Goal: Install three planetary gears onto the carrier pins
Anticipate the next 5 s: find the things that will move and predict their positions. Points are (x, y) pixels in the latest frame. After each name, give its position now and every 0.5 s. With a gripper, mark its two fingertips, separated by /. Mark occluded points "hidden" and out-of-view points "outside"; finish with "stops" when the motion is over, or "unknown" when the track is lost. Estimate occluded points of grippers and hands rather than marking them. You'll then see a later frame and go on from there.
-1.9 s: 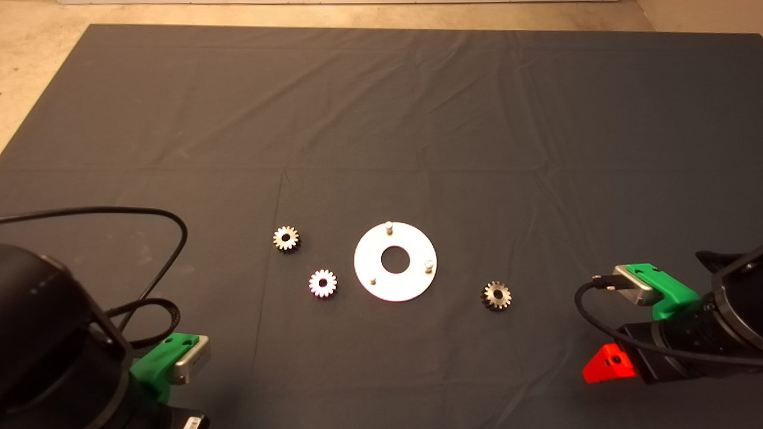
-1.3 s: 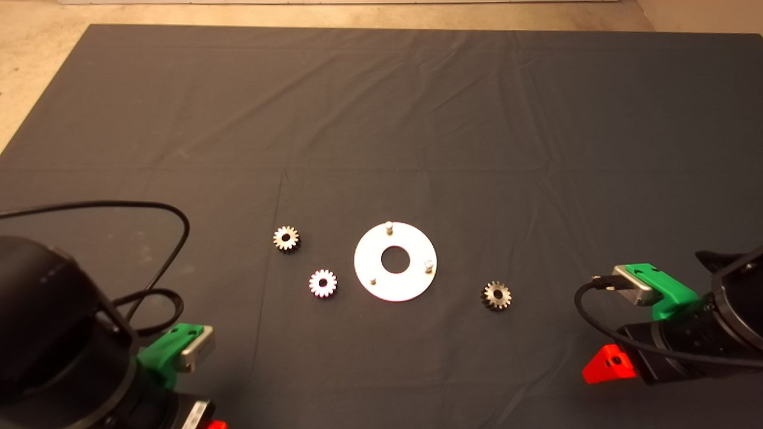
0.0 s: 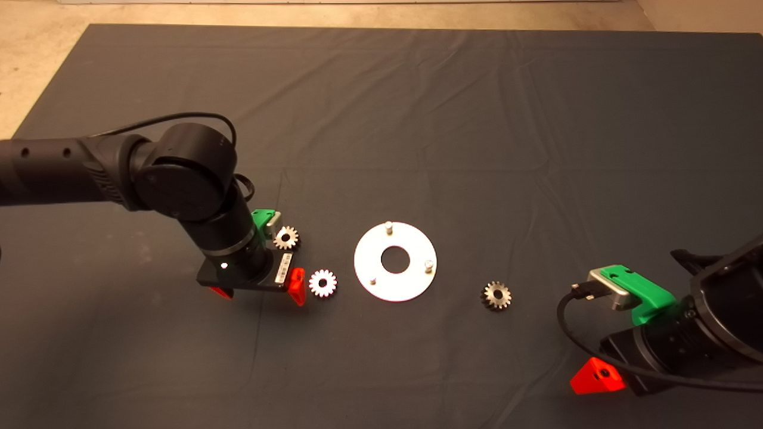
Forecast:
robot's left gripper: (236, 295)/(297, 296) (238, 276)/(295, 279) (248, 253)/(302, 253) (258, 247)/(311, 247) (260, 243)/(310, 243) (264, 240)/(307, 240) (263, 237)/(301, 237) (265, 238)/(303, 237) (269, 239)/(302, 237) (276, 238)/(307, 236) (277, 239)/(305, 238)

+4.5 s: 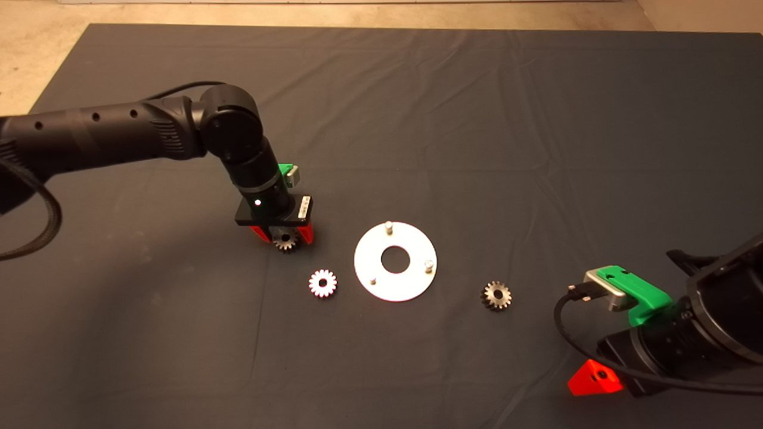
silver metal gear: (286, 240) (286, 240) (286, 240) (286, 240) (286, 240) (288, 238) (312, 217) (346, 231) (364, 232) (370, 230) (377, 227)
robot's left gripper: (275, 238)/(307, 236) (277, 239)/(305, 238) (279, 239)/(301, 238) (279, 239)/(299, 238) (280, 239)/(298, 238) (284, 237)/(301, 237) (308, 216)/(326, 218) (337, 223)/(355, 227) (358, 228)/(376, 233) (362, 220)/(379, 225) (367, 218)/(385, 223)

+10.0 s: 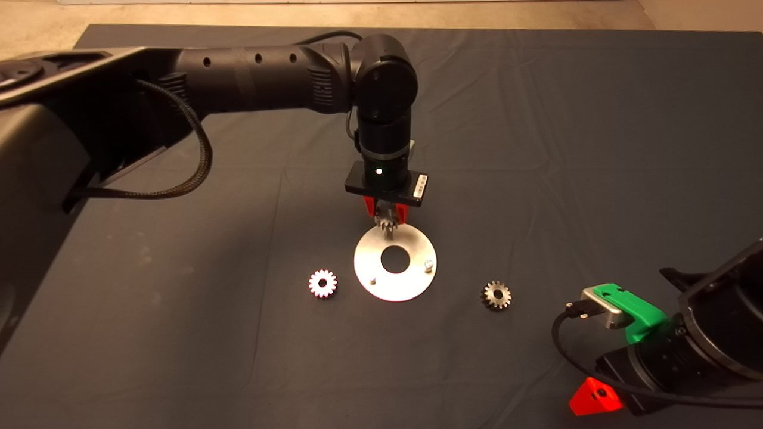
robot's left gripper: (381, 214)/(399, 217) (381, 220)/(399, 223) (381, 221)/(399, 224) (382, 218)/(399, 221) (384, 220)/(401, 223) (383, 219)/(400, 222) (379, 217)/(396, 220) (378, 217)/(396, 220) (376, 217)/(398, 221) (367, 171)/(398, 177) (297, 229)/(340, 232)

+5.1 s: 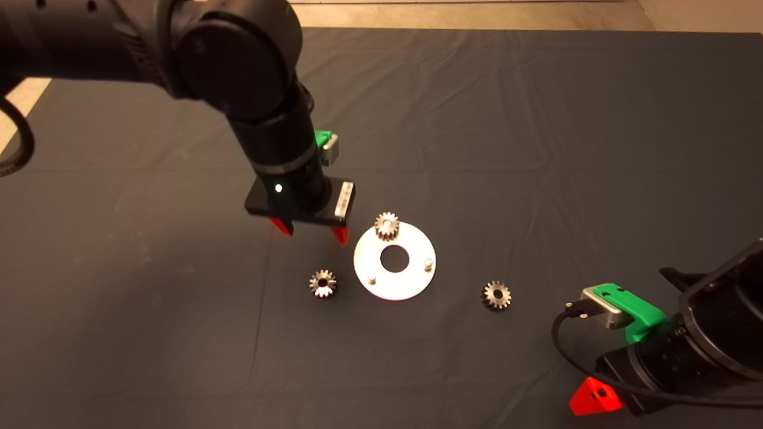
robot's left gripper: (296, 238)/(339, 240) (296, 273)/(337, 276) (305, 286)/(345, 290) (306, 279)/(343, 282) (306, 282)/(342, 285) (304, 288)/(341, 292) (303, 281)/(340, 285) (310, 275)/(346, 279) (311, 277)/(345, 282) stops

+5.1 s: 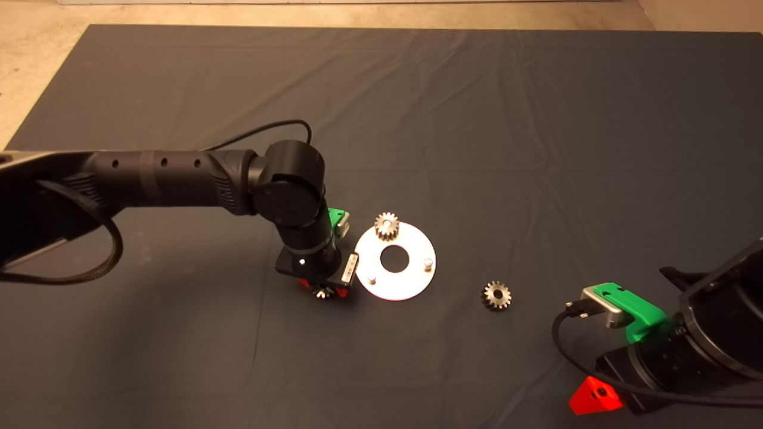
silver metal gear: (323, 284) (324, 286) (324, 286) (324, 286) (328, 281) (334, 273) (340, 264) (356, 271) (368, 273) stops
robot's left gripper: (316, 283)/(342, 288) (317, 289)/(342, 293) (318, 287)/(339, 291) (318, 286)/(337, 290) (319, 287)/(337, 290) (322, 269)/(340, 273) (332, 264)/(351, 267) (349, 274)/(369, 277) (362, 274)/(381, 277) stops

